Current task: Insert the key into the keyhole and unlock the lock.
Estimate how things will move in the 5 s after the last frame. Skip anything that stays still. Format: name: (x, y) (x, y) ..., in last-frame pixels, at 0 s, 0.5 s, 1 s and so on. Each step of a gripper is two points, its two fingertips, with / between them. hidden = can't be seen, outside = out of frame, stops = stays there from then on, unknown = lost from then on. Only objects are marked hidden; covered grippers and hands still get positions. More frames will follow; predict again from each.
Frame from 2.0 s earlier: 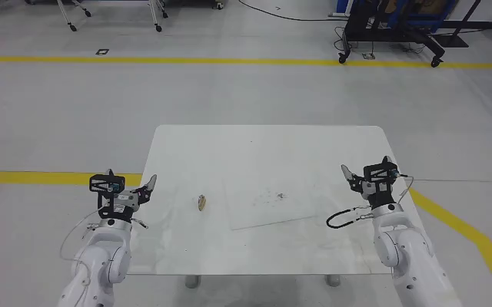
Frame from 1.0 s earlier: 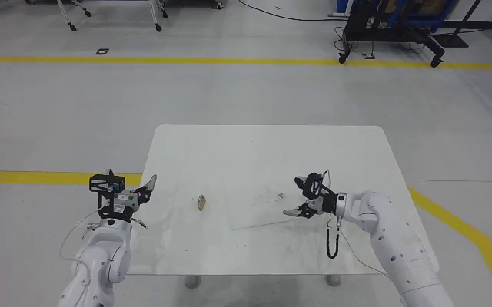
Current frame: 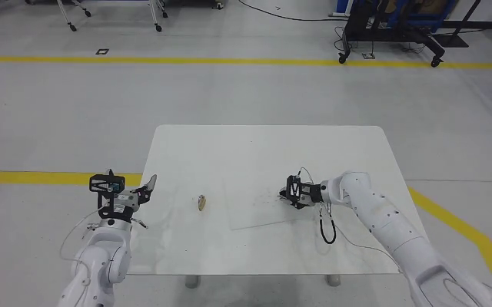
small silver key: (281, 196) (280, 191) (288, 187) (276, 179) (262, 171) (260, 163) (258, 155) stops
robot's left gripper: (110, 171)/(160, 177) (110, 171)/(160, 177) (110, 171)/(160, 177) (149, 158)/(188, 164) (202, 161)/(226, 173) (241, 158)/(231, 155) (250, 156)/(249, 156) stops
robot's right gripper: (280, 201)/(280, 195) (279, 193)/(279, 192) (286, 187)/(286, 187) (275, 175)/(275, 175) (265, 172)/(265, 172) (262, 159)/(262, 158) (258, 154)/(258, 154) (258, 154)/(258, 154) (256, 156)/(256, 156) (262, 155)/(259, 153) (267, 167)/(270, 155)

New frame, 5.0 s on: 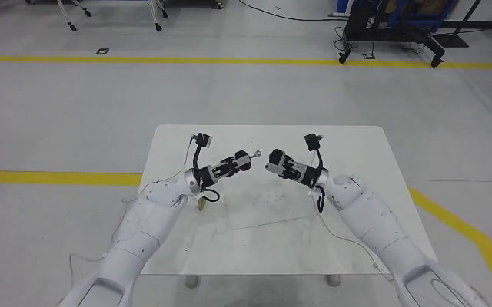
small silver key: (255, 155) (262, 168) (268, 181) (270, 185) (271, 185) (272, 184) (284, 175) (300, 166) stops
robot's left gripper: (250, 157)/(250, 157) (264, 180)/(264, 181) (265, 183)/(265, 183) (266, 185)/(266, 185) (266, 185)/(266, 185) (266, 186)/(266, 186) (250, 159)/(249, 166) (194, 169)/(220, 196) (187, 188)/(220, 208) (195, 197)/(210, 205) (200, 198)/(209, 202)
robot's right gripper: (267, 167)/(270, 155) (279, 186)/(277, 171) (273, 187)/(273, 182) (271, 188)/(271, 184) (272, 185)/(272, 182) (271, 185)/(271, 185) (285, 175)/(285, 174) (303, 166)/(303, 166) stops

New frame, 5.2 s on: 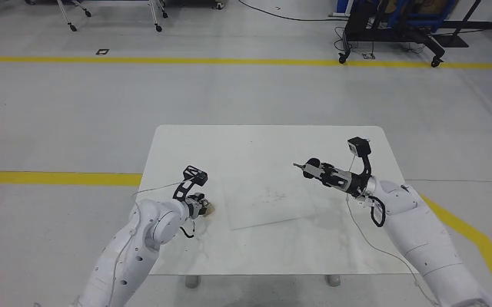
small silver key: (300, 166) (300, 166) (299, 157) (296, 140) (287, 129) (275, 125) (264, 128) (264, 137) (263, 151) (262, 163) (259, 165)
brass padlock: (208, 207) (207, 200) (220, 189) (240, 178) (245, 170) (246, 164) (243, 160) (246, 158) (249, 158) stops
robot's left gripper: (205, 201)/(205, 201) (207, 191)/(207, 191) (217, 188)/(217, 188) (242, 171)/(242, 171) (248, 164)/(248, 164) (254, 155)/(253, 155) (248, 154)/(248, 154) (253, 153)/(253, 153) (258, 155)/(258, 154) (255, 153)/(255, 153) (253, 153)/(253, 153)
robot's right gripper: (303, 166)/(303, 166) (303, 166)/(303, 166) (303, 163)/(303, 163) (298, 138)/(298, 138) (296, 127)/(296, 127) (275, 122)/(275, 122) (266, 127)/(266, 127) (268, 139)/(268, 139) (263, 152)/(263, 153) (265, 162)/(265, 162) (261, 164)/(261, 164)

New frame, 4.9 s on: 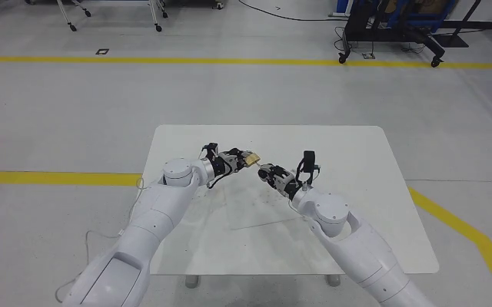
robot's right gripper: (261, 164)/(261, 165) (262, 164)/(262, 164) (261, 161)/(261, 162) (264, 148)/(266, 177) (274, 147)/(262, 177) (261, 159)/(261, 159) (263, 158)/(259, 167) (261, 157)/(257, 167) (260, 159)/(260, 160) (266, 157)/(265, 157) (267, 156)/(267, 157)

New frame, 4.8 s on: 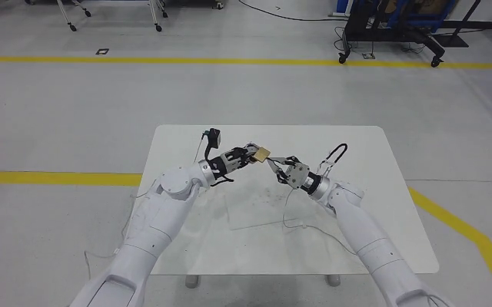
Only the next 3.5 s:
small silver key: (266, 158) (265, 161) (267, 162) (269, 162) (277, 162) (285, 167) (286, 182) (287, 197)
brass padlock: (258, 153) (258, 155) (259, 155) (261, 156) (268, 156) (274, 161) (274, 177) (274, 193)
robot's left gripper: (259, 148)/(259, 148) (258, 147)/(258, 147) (258, 148)/(258, 148) (260, 151)/(260, 151) (261, 152)/(261, 152) (257, 161)/(259, 142) (249, 157)/(247, 135) (250, 159)/(249, 137)
robot's right gripper: (267, 156)/(267, 157) (268, 153)/(261, 166) (272, 147)/(264, 165) (266, 150)/(263, 158) (271, 151)/(271, 152) (287, 155)/(287, 155) (275, 181)/(275, 181) (275, 175)/(293, 193)

